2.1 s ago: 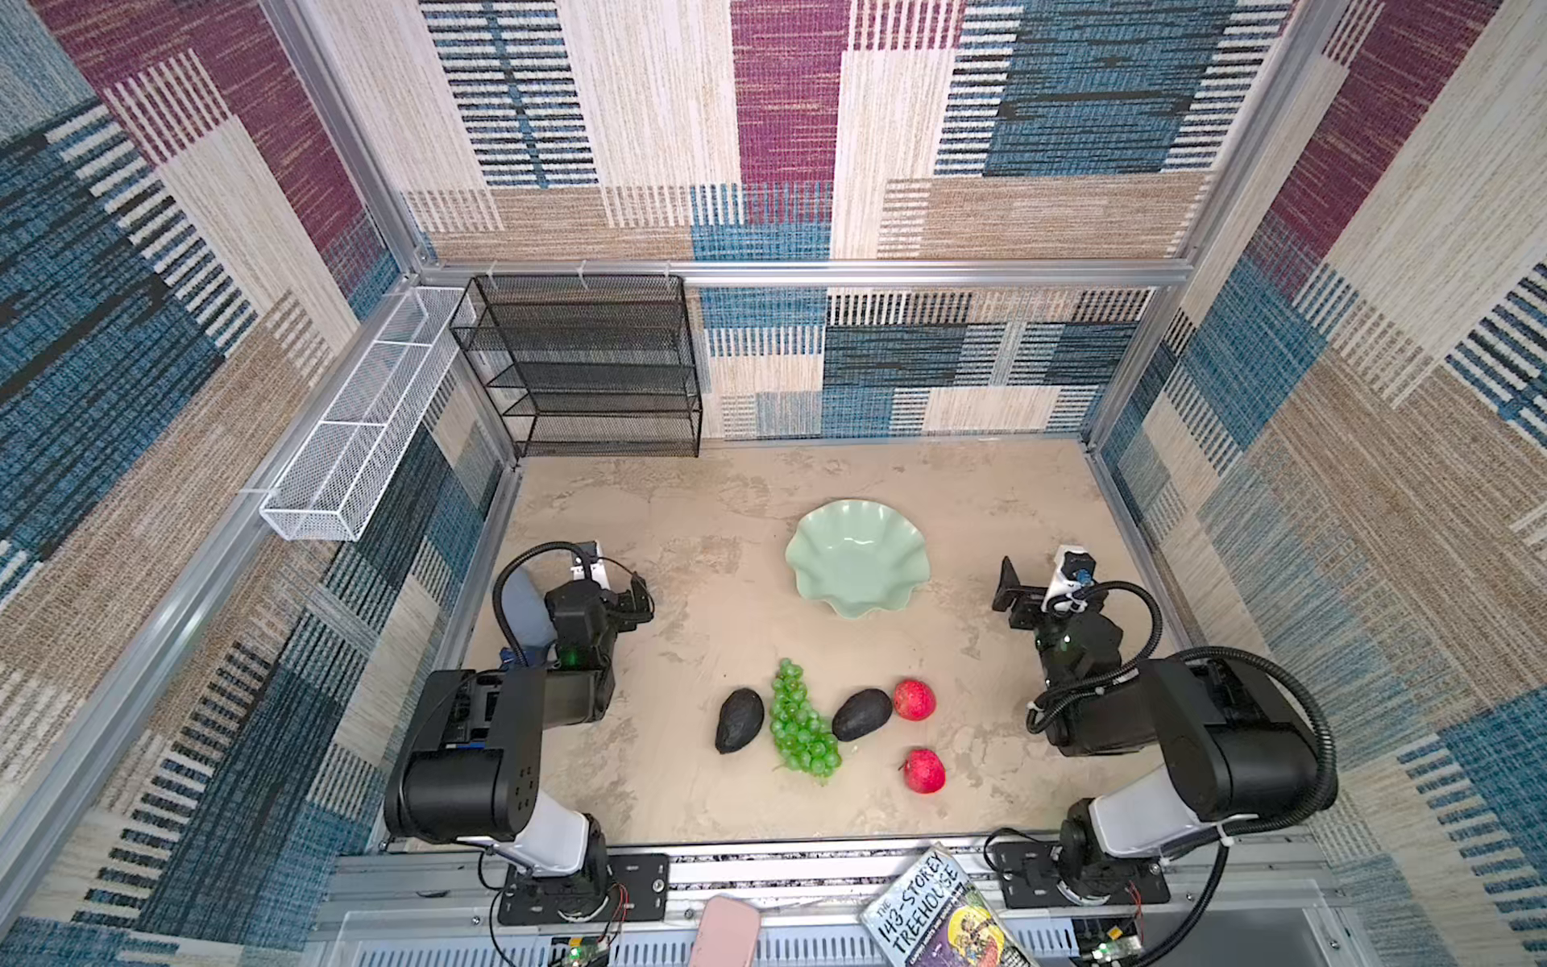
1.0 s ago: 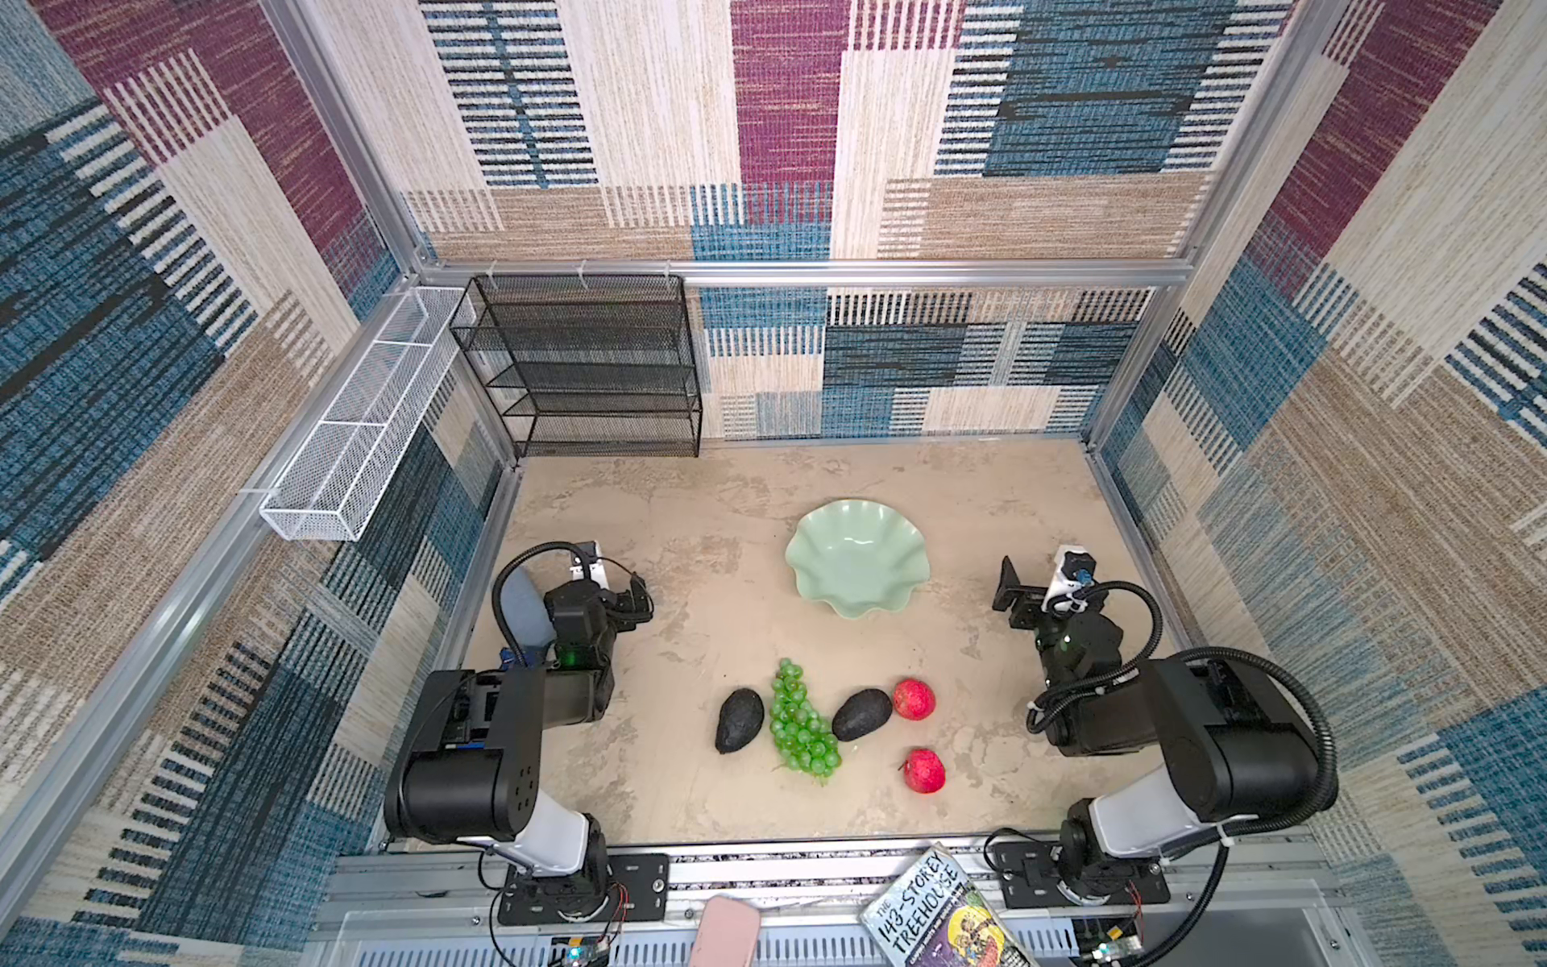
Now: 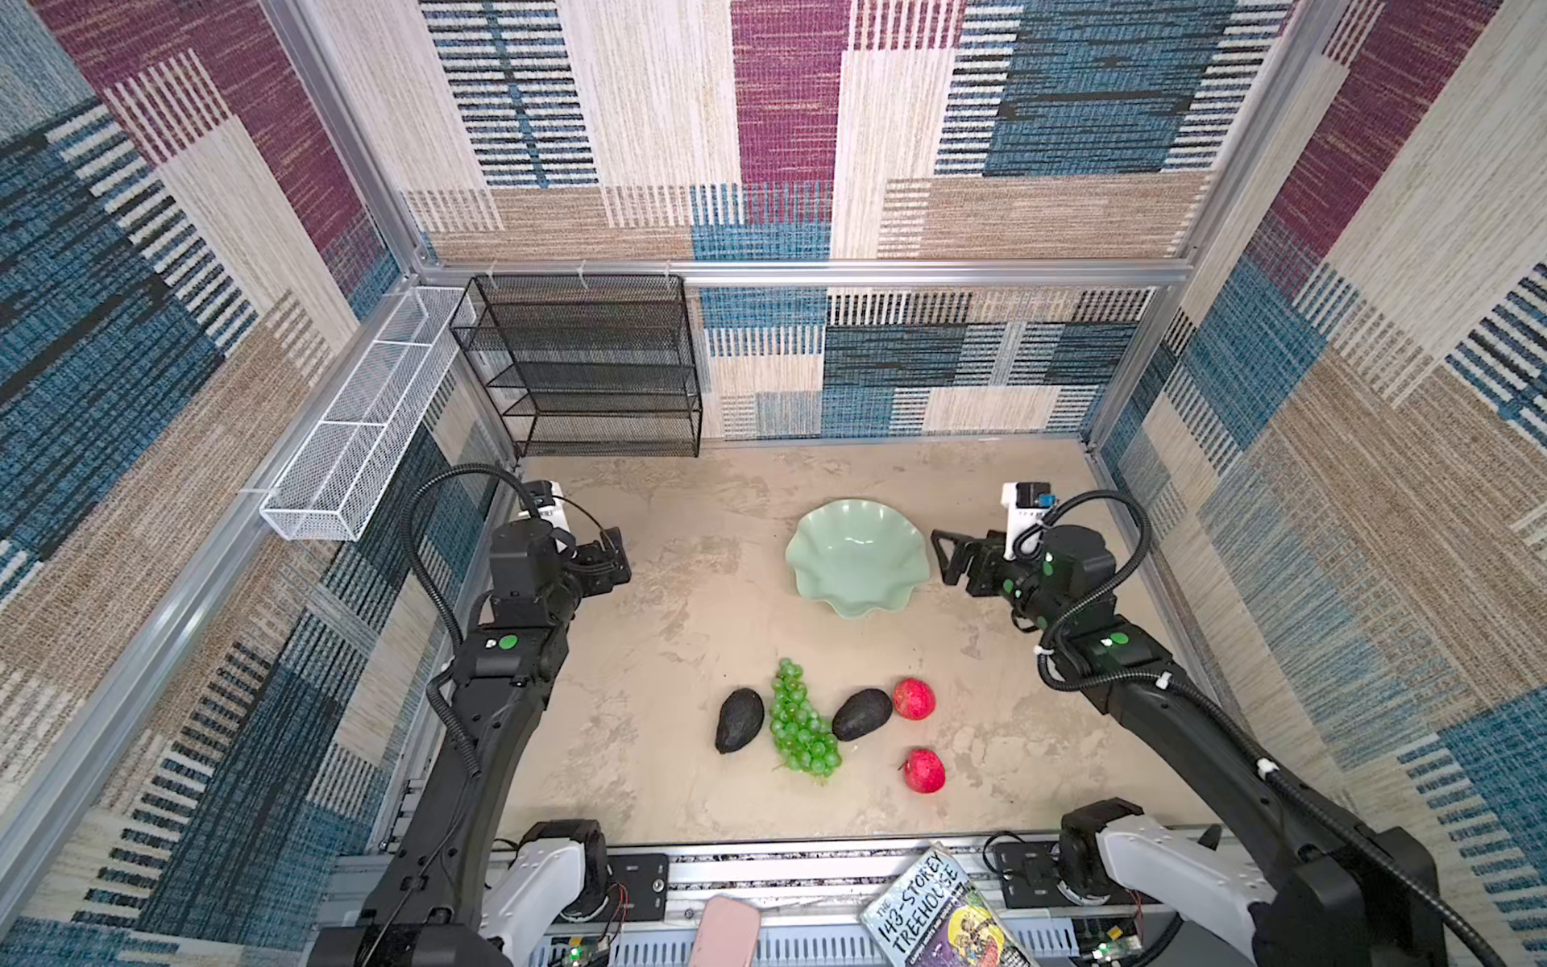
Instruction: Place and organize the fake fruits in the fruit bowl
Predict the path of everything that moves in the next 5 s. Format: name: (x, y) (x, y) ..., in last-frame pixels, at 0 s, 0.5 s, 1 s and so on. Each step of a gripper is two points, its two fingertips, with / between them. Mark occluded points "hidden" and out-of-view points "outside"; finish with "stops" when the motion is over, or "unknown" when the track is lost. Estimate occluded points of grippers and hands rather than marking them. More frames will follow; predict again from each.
red fruit: (923, 771) (923, 771) (925, 758) (926, 745) (910, 588) (853, 542) hidden (844, 551) stops
dark avocado: (740, 718) (740, 718) (740, 718) (740, 718) (740, 718) (740, 718) (740, 718) (740, 718) (738, 717) (762, 642) (819, 573)
robot's left gripper: (551, 545)/(617, 532) (552, 558)/(617, 542) (553, 560)/(617, 543) (549, 561)/(614, 544) (555, 563)/(620, 546) (605, 598)/(660, 585) (664, 666)/(717, 658) (700, 692)/(754, 692) (724, 705)/(763, 709) (734, 631)/(769, 637) (831, 521)/(862, 531)
robot's right gripper: (936, 534)/(989, 534) (877, 711)/(933, 709) (900, 773)/(952, 776) (912, 736)/(940, 740) (890, 562)/(917, 564) (842, 541)/(866, 538) (832, 556)/(857, 552) (829, 512)/(878, 505) (852, 514)/(907, 508) (871, 512)/(925, 511) (919, 530)/(975, 533)

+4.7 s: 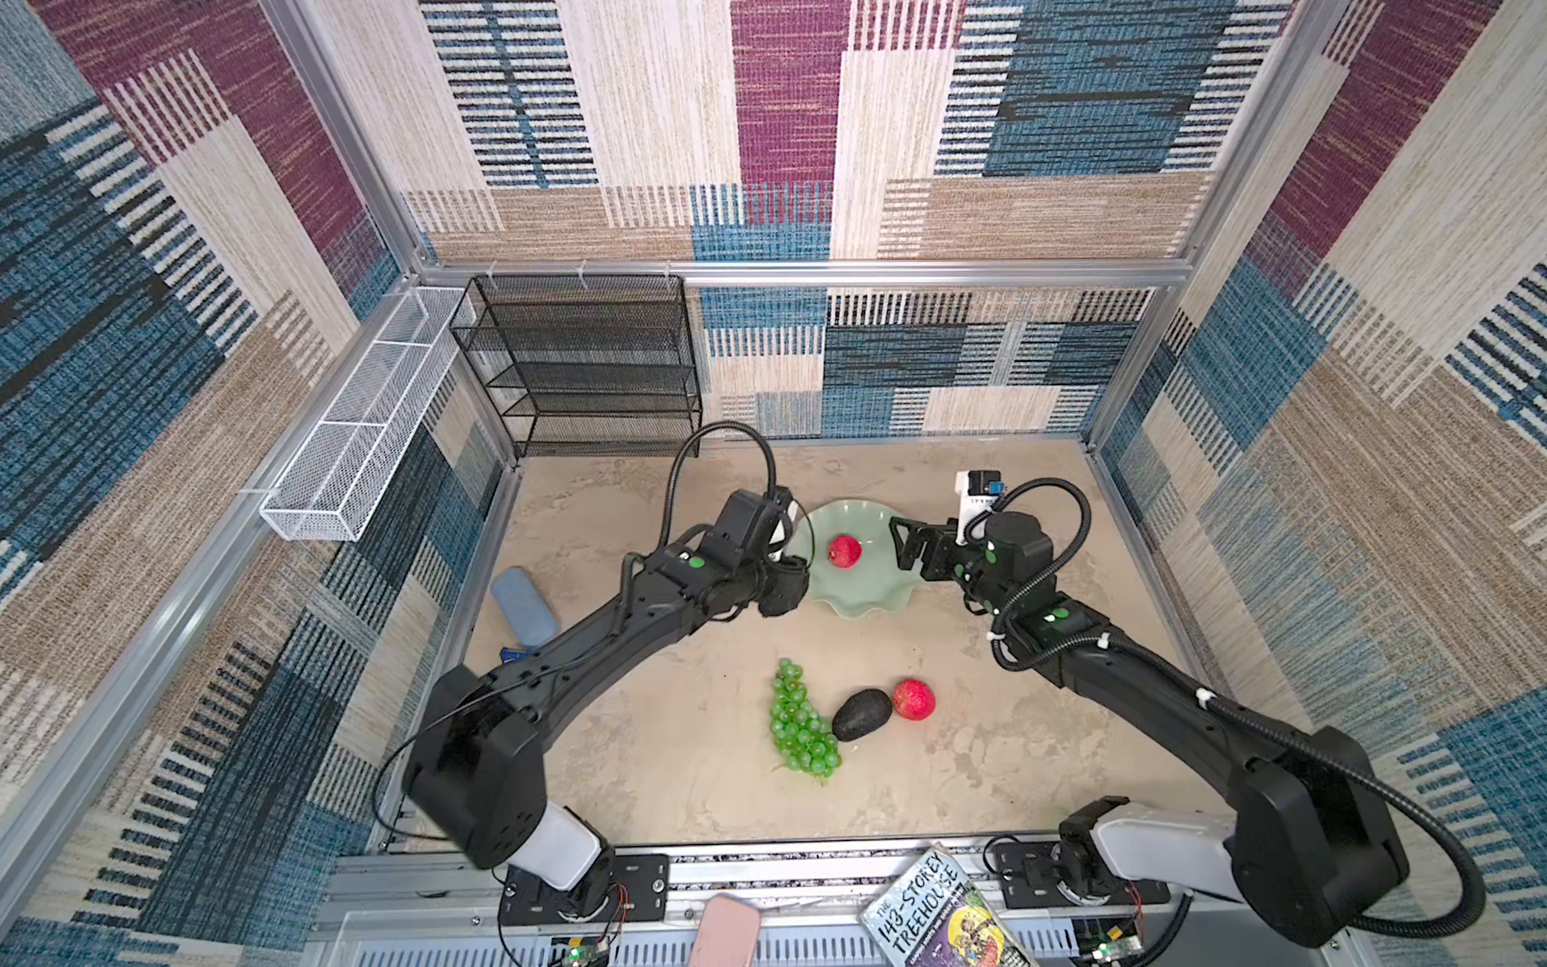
red fruit: (914, 699) (914, 699) (914, 699) (914, 699) (914, 699) (911, 663) hidden hidden hidden (851, 537) (851, 537)
dark avocado: (783, 587) (844, 563) (875, 555) stops
robot's left gripper: (772, 568)/(806, 578) (851, 530)/(881, 540) (864, 544)/(893, 555) (862, 534)/(900, 546) (787, 497)/(836, 506) (666, 571)/(717, 563) (680, 596)/(728, 590) (694, 619)/(739, 617) (732, 627)/(773, 636) (795, 633)/(834, 656) (843, 681)/(879, 715)
robot's right gripper: (891, 521)/(945, 522) (924, 536)/(981, 539) (926, 548)/(984, 550) (908, 621)/(959, 623) (891, 681)/(937, 686) (898, 680)/(928, 684) (877, 531)/(907, 532) (843, 509)/(871, 507) (843, 516)/(878, 516) (873, 485)/(930, 486) (924, 532)/(983, 538)

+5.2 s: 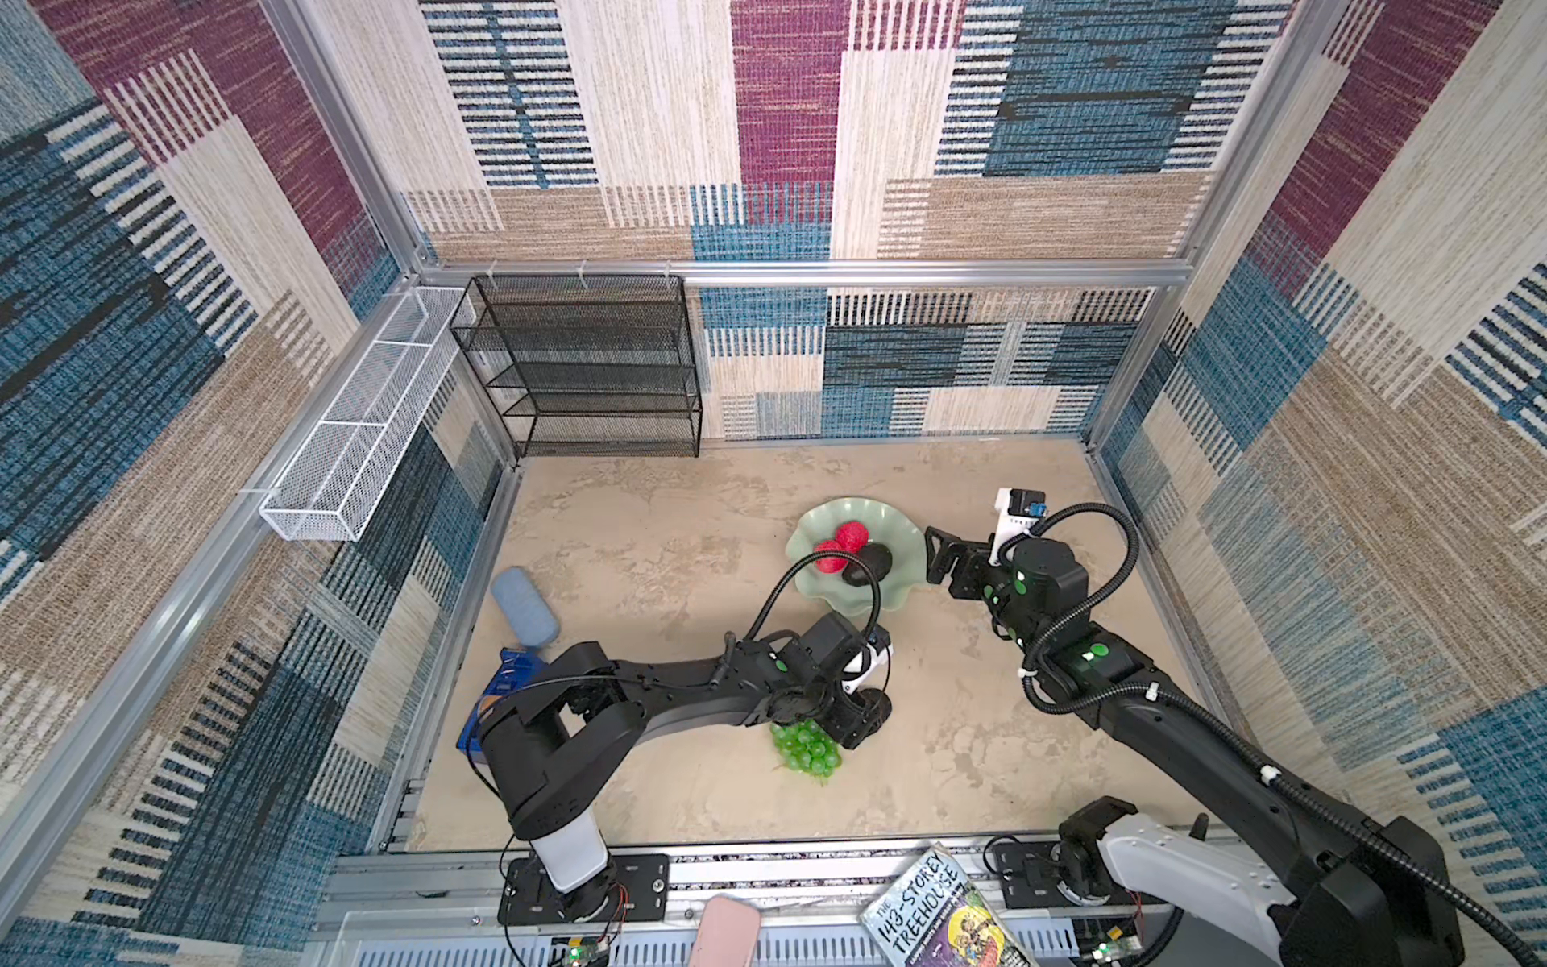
dark avocado: (861, 713) (868, 660) (884, 571) (877, 577) (866, 583) (861, 585) (861, 585) (861, 585) hidden (861, 585) (861, 585)
green grape bunch: (803, 723) (803, 723) (803, 723) (803, 723) (803, 723) (802, 723) (797, 723) (792, 706) (818, 596) (838, 533) (829, 554)
robot's left gripper: (846, 697)/(878, 727) (853, 649)/(879, 670) (872, 564)/(896, 581) (869, 568)/(897, 586) (850, 537)/(888, 557) (687, 543)/(739, 544) (614, 590)/(666, 571) (613, 594)/(663, 575) (612, 594)/(663, 575) (608, 593)/(659, 572) (600, 593)/(651, 572)
robot's right gripper: (927, 531)/(987, 537) (940, 527)/(1001, 535) (946, 528)/(1007, 538) (938, 533)/(998, 542) (926, 546)/(983, 547) (807, 691)/(849, 656) (769, 747)/(804, 701) (775, 729)/(795, 708) (809, 593)/(830, 581) (825, 531)/(847, 522) (816, 544)/(861, 526)

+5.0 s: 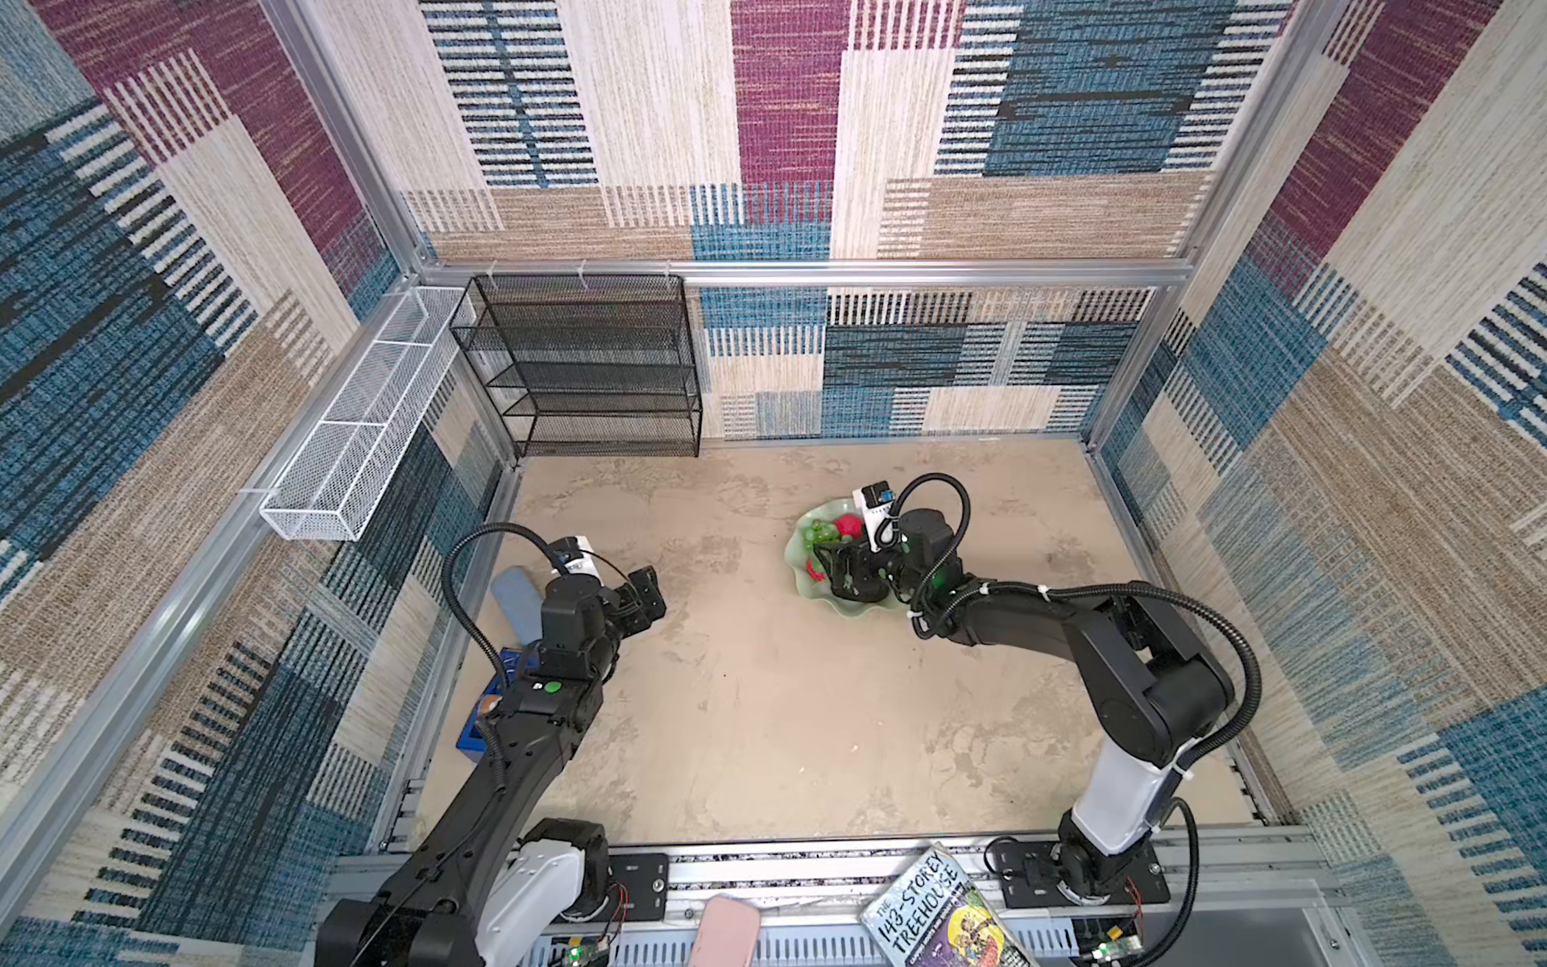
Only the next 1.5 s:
robot's left gripper: (601, 592)/(651, 571) (570, 614)/(632, 593) (574, 604)/(635, 597) (570, 587)/(632, 579)
robot's right gripper: (816, 546)/(861, 528) (869, 516)/(918, 498) (1004, 555)/(1070, 566) (1000, 565)/(1064, 569)

